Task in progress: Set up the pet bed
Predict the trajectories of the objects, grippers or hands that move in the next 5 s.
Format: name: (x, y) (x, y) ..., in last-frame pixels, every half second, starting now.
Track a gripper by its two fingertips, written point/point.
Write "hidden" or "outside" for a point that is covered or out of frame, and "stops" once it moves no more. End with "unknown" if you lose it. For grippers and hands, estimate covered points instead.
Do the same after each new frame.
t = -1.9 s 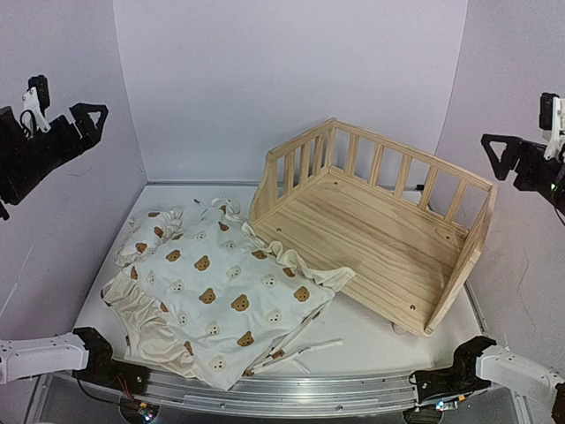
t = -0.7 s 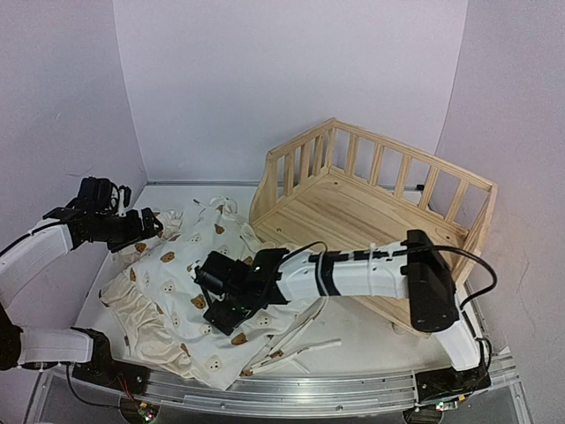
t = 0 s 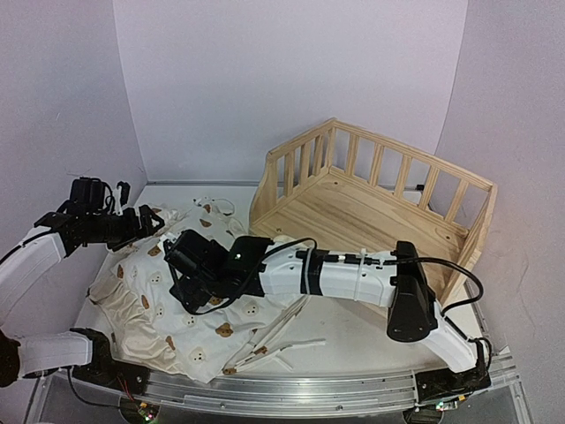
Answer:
bear-print ruffled cushion: (196, 287) (196, 286) (228, 291) (289, 245) (332, 211) (357, 217) (371, 228) (371, 235) (370, 241) (368, 244) (341, 232)
wooden pet bed frame: (371, 228) (371, 228) (371, 228) (371, 228) (371, 228) (371, 228) (371, 228) (371, 228) (371, 228) (370, 227) (352, 217)
robot's left gripper: (136, 235)/(163, 223) (136, 229)/(162, 217) (136, 230)/(162, 218) (130, 224)/(158, 212) (131, 221)/(158, 209) (135, 223)/(162, 211) (143, 224)/(169, 213) (156, 218)/(181, 208) (231, 192)/(253, 194) (254, 182)/(274, 186) (262, 167)/(271, 170)
robot's right gripper: (184, 292)/(209, 260) (207, 301)/(231, 276) (218, 286)/(219, 285) (324, 168)/(325, 167) (364, 128)/(364, 127) (394, 193)/(394, 192) (407, 191)/(407, 190) (394, 214)/(419, 193) (333, 201)/(365, 191) (346, 243)/(376, 230) (380, 212)/(412, 200)

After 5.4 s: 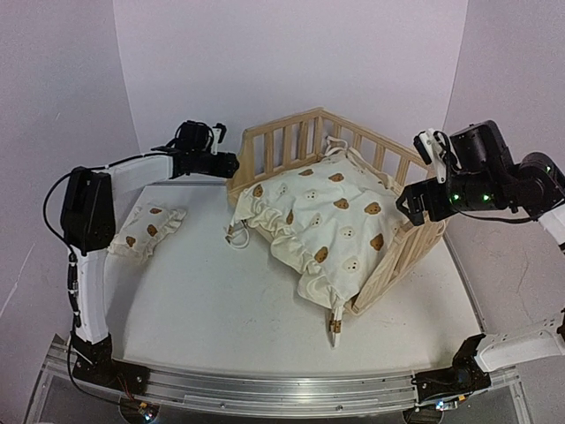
bear-print ruffled cushion: (321, 223) (320, 222) (320, 222) (297, 220) (274, 218) (274, 218) (272, 219) (267, 227) (264, 230) (260, 229) (257, 229)
wooden pet bed frame: (338, 208) (336, 208) (336, 208) (318, 209) (299, 210) (299, 210) (297, 211) (290, 218) (286, 221) (281, 222) (277, 223)
robot's left gripper: (215, 163)/(237, 166) (211, 152)/(238, 152) (249, 194)/(273, 199) (248, 190)/(273, 197) (258, 186)/(282, 192) (292, 180)/(314, 182) (321, 183)/(340, 183) (341, 210)/(356, 210) (352, 237)/(365, 238) (348, 223)/(349, 223) (345, 207)/(346, 207)
robot's right gripper: (398, 205)/(433, 192) (438, 188)/(476, 188) (434, 190)/(451, 195) (407, 195)/(422, 198) (331, 245)/(356, 234) (394, 166)/(421, 167) (380, 183)/(391, 184) (373, 203)/(381, 204) (370, 205)/(378, 206) (361, 208)/(369, 209) (394, 170)/(412, 179)

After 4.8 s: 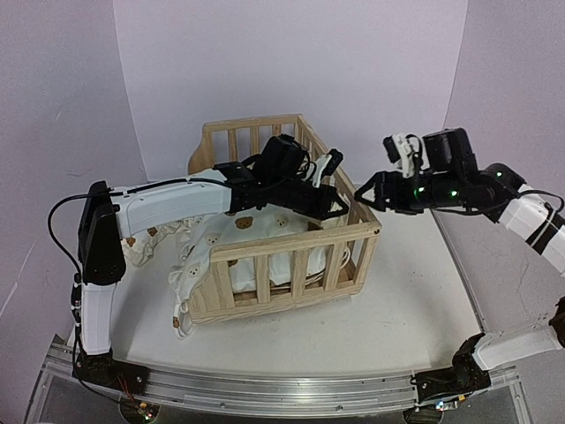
robot's left gripper: (346, 211)/(346, 211) (340, 214)/(340, 214) (332, 198)/(333, 198) (340, 206)/(340, 206) (343, 207)/(343, 207) (344, 209)/(344, 208) (343, 213)/(344, 212) (348, 217)/(348, 217) (346, 216)/(346, 216) (334, 206)/(334, 206) (334, 206)/(334, 206)
robot's right gripper: (356, 196)/(377, 200) (391, 228)/(399, 233) (359, 252)/(359, 250) (353, 252)/(353, 249) (346, 255)/(345, 250) (341, 255)/(340, 251) (351, 249)/(351, 248) (374, 245)/(377, 244) (380, 257)/(384, 256) (385, 263)/(396, 262) (372, 252)/(376, 250)

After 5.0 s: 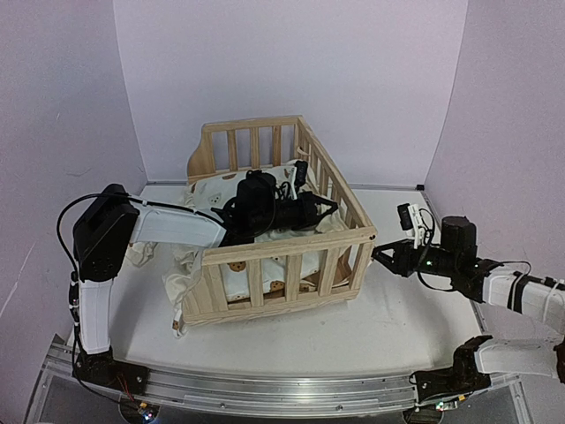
robot's left gripper: (334, 206)/(334, 206) (330, 206)/(330, 206) (329, 206)/(329, 206) (329, 206)/(329, 206) (329, 207)/(329, 206) (329, 207)/(329, 206) (329, 207)/(329, 207) (328, 208)/(329, 208) (301, 201)/(319, 198) (272, 190)/(292, 200) (313, 285)/(326, 316)
robot's right gripper: (371, 252)/(375, 250) (379, 250)/(382, 250) (396, 262)/(401, 262) (382, 260)/(398, 261) (393, 281)/(410, 282) (383, 256)/(397, 261) (368, 264)/(369, 265) (350, 262)/(350, 263) (345, 253)/(345, 253) (344, 251)/(344, 251) (343, 244)/(343, 244)

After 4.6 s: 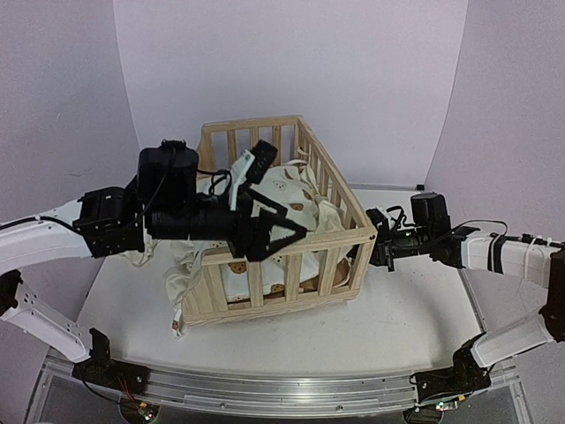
bear-print ruffled cushion: (256, 232) (251, 231) (248, 231) (248, 231) (247, 230) (245, 229) (242, 227) stops
wooden pet bed frame: (275, 224) (272, 225) (270, 225) (270, 225) (269, 225) (267, 223) (263, 220) (262, 221) stops
robot's left gripper: (285, 212)/(304, 232) (330, 286)/(342, 308) (338, 279)/(348, 289) (336, 276)/(344, 282) (335, 282)/(340, 285) (329, 278)/(336, 281) (329, 276)/(329, 277) (321, 291)/(321, 291) (318, 296)/(326, 305) (318, 303)/(329, 318) (310, 310)/(322, 326)
robot's right gripper: (344, 253)/(344, 253) (340, 246)/(340, 246) (337, 250)/(337, 250) (337, 250)/(337, 250) (337, 250)/(337, 250) (335, 245)/(335, 246) (334, 244)/(335, 245) (333, 243)/(338, 253) (342, 264)/(351, 269) (336, 270)/(339, 272) (329, 262)/(334, 267)

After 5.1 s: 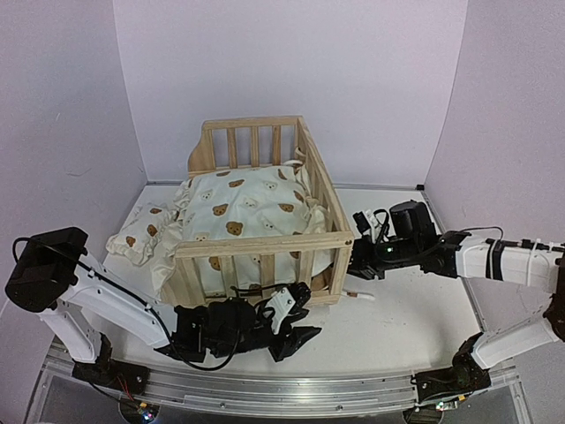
bear-print ruffled cushion: (239, 229) (237, 230) (235, 230) (234, 230) (234, 230) (233, 229) (231, 226) (228, 223) stops
wooden pet bed frame: (259, 222) (257, 222) (253, 222) (252, 223) (252, 223) (251, 222) (248, 219) (243, 216) (239, 216) stops
robot's left gripper: (307, 312)/(318, 328) (305, 310)/(318, 329) (301, 299)/(318, 321) (299, 291)/(318, 317) (308, 281)/(322, 304) (312, 278)/(319, 301) (307, 273)/(312, 291) (300, 269)/(300, 270) (286, 266)/(286, 266) (279, 288)/(279, 288) (281, 334)/(281, 334)
robot's right gripper: (330, 264)/(335, 268) (326, 276)/(332, 278) (319, 264)/(319, 264) (318, 260)/(318, 260) (318, 263)/(318, 263) (317, 263)/(317, 263) (316, 260)/(317, 260) (311, 259)/(311, 259) (305, 261)/(305, 262) (302, 257)/(311, 265) (332, 255)/(345, 257)

